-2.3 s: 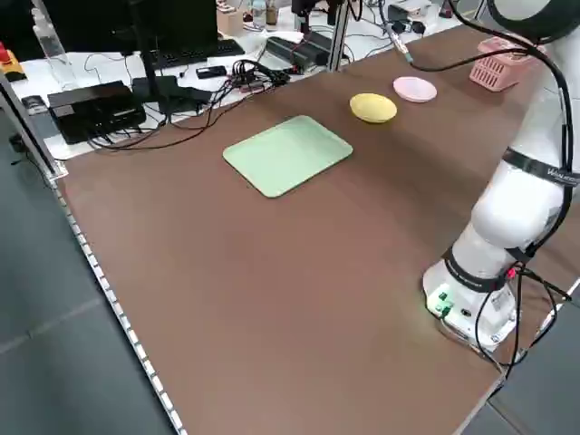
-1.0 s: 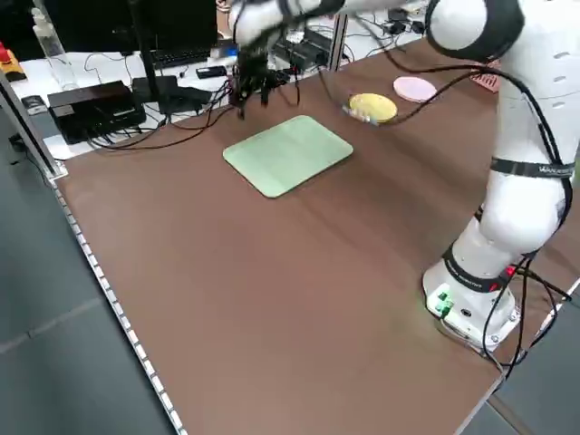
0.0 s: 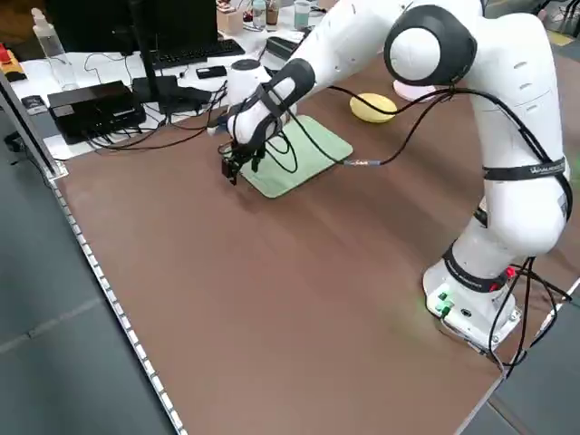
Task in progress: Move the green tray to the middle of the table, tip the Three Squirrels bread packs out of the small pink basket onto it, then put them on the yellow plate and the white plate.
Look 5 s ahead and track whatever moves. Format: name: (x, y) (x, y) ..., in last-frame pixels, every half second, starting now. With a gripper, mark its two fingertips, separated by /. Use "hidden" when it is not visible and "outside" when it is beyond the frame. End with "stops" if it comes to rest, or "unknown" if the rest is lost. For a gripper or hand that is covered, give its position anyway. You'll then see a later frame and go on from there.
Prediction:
green tray: (288, 155) (287, 156) (284, 157) (316, 166) (356, 179) (393, 178) (426, 159) (458, 140) stops
robot's left gripper: (255, 171)/(235, 182) (254, 176)/(243, 183) (248, 180)/(245, 182) (267, 182)/(264, 183) (316, 202)/(313, 203) (353, 195)/(351, 196) (408, 172)/(406, 173) (435, 156)/(433, 157) (408, 125)/(396, 134) (359, 72)/(341, 83) (322, 49)/(301, 58)

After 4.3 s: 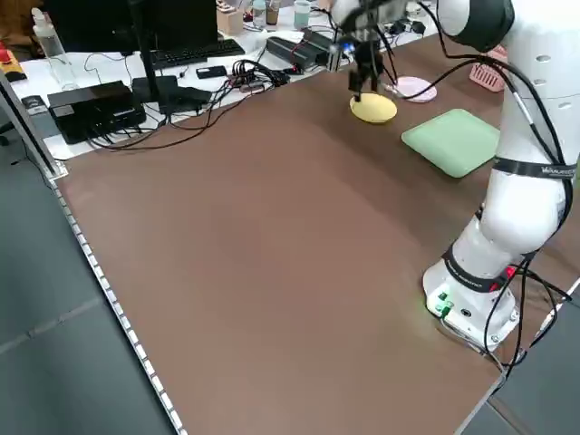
robot's left gripper: (372, 88)/(357, 99) (338, 53)/(319, 63) (330, 37)/(307, 46) (336, 27)/(313, 36) (339, 20)/(316, 29) (342, 19)/(318, 27) stops
robot's right gripper: outside outside (526, 10)/(516, 14) (513, 39)/(504, 43) (501, 54)/(493, 58) (500, 59)/(493, 63) (498, 64)/(493, 66) (498, 62)/(494, 65) (502, 57)/(497, 59) (501, 61)/(497, 62) (500, 63)/(496, 64)

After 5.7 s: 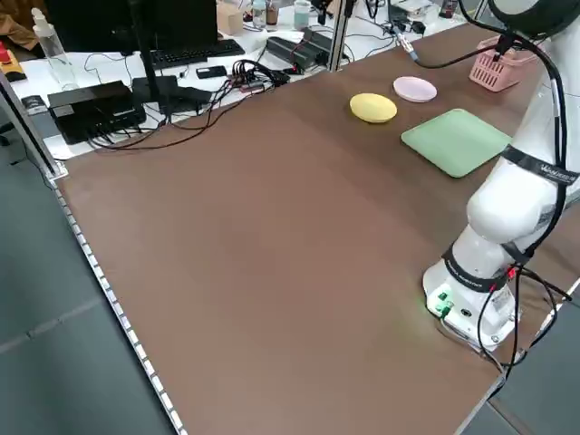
small pink basket: (504, 63) (504, 63) (503, 62) (503, 61) (499, 51) (495, 38) (483, 50) (472, 62) (464, 74) (463, 85) (464, 90)
robot's right gripper: (499, 60)/(495, 61) (496, 65)/(493, 66) (495, 67)/(492, 68) (495, 65)/(495, 65) (501, 46)/(500, 46) (501, 28)/(500, 28) (484, 32)/(484, 31) (478, 47)/(478, 46) (471, 55)/(471, 54) (474, 61)/(474, 59) (476, 67)/(477, 65)

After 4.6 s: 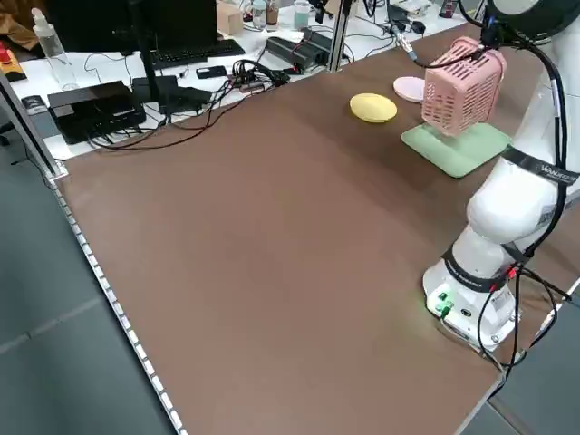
small pink basket: (463, 87) (464, 91) (464, 95) (465, 98) stops
robot's right gripper: (474, 63)/(475, 62) (478, 67)/(478, 65) (484, 69)/(485, 68) (486, 70)/(487, 68) (486, 68)/(488, 66) (486, 74)/(487, 72) (488, 76)/(489, 74) (489, 76)/(490, 74) (490, 75)/(491, 73) (491, 74)/(493, 72) (493, 72)/(495, 70)

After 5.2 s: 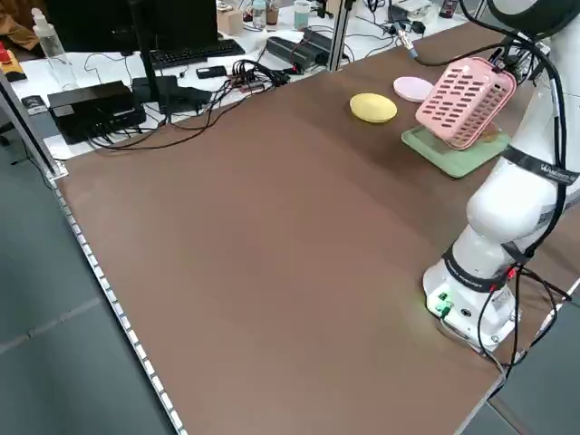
small pink basket: (466, 102) (467, 101) (468, 99) (469, 97) (469, 95) (469, 92) (465, 89) (462, 86) (459, 85) (456, 84) (462, 74)
robot's left gripper: (348, 9)/(323, 16) (346, 9)/(321, 16) (346, 12)/(322, 19) (334, 27)/(312, 36) (343, 41)/(320, 49) (341, 48)/(319, 56) (337, 56)/(315, 65) (337, 58)/(316, 67) (338, 61)/(316, 70) (340, 66)/(318, 75) (351, 70)/(329, 79)
robot's right gripper: (494, 73)/(496, 71) (498, 76)/(500, 74) (499, 76)/(501, 74) (502, 64)/(504, 62) (503, 65)/(504, 63) (502, 61)/(504, 59) (499, 57)/(501, 55) (493, 65)/(495, 63) (488, 68)/(490, 66) (487, 55)/(489, 53) (493, 26)/(495, 23)

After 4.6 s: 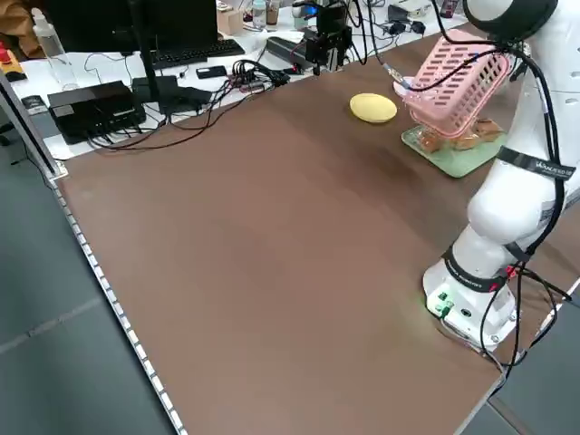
small pink basket: (456, 84) (463, 71) (470, 58) (479, 49) (493, 55) (507, 61) (514, 67) (515, 71) (516, 75) stops
robot's left gripper: (340, 66)/(318, 75) (355, 71)/(333, 80) (384, 67)/(362, 77) (412, 61)/(395, 73) (429, 82)/(417, 91) (442, 83)/(430, 92) (445, 96)/(434, 105) (440, 97)/(428, 104) (457, 100)/(443, 108) (459, 110)/(443, 117) (461, 116)/(444, 122)
robot's right gripper: (489, 47)/(490, 45) (493, 21)/(495, 18) (489, 17)/(490, 15) (502, 20)/(503, 18) (522, 36)/(522, 35) (526, 40)/(525, 40) (521, 58)/(521, 58) (519, 72)/(518, 72) (517, 75)/(517, 75) (520, 71)/(514, 71) (522, 44)/(512, 43)

